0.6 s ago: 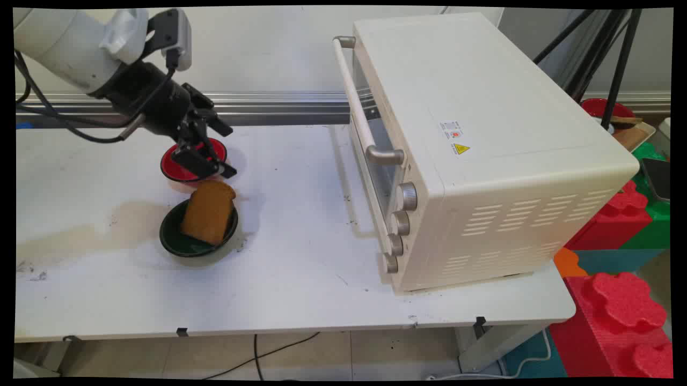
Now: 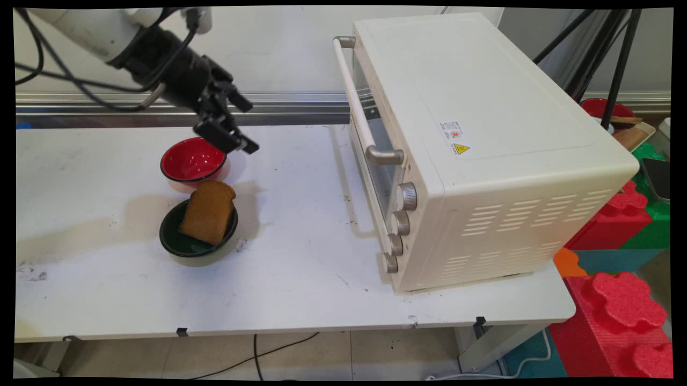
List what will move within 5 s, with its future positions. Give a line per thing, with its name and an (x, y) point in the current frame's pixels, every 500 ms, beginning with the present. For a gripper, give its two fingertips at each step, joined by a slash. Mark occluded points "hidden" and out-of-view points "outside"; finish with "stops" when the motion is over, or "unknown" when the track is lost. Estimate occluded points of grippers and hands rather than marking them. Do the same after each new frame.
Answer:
toaster oven glass door with handle: (371, 136) (371, 136) (371, 136) (371, 136) (371, 136) (371, 136) (371, 136) (365, 138) (353, 143) (339, 150) (324, 157)
black robot gripper: (255, 150)/(250, 108) (288, 129)/(280, 88) (321, 109)/(311, 68) (349, 91)/(339, 55) (360, 85)/(357, 70) (365, 92)/(367, 83) (369, 100)/(372, 93) (358, 107)/(362, 101) (337, 123)/(341, 117) (312, 143)/(316, 135) (288, 162)/(291, 154)

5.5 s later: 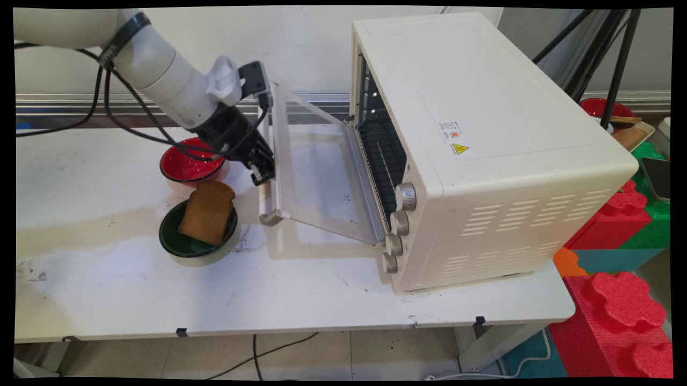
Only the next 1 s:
toaster oven glass door with handle: (316, 165) (309, 173) (305, 179)
black robot gripper: (268, 180)/(273, 172) (257, 195)/(262, 186) (251, 205)/(255, 196)

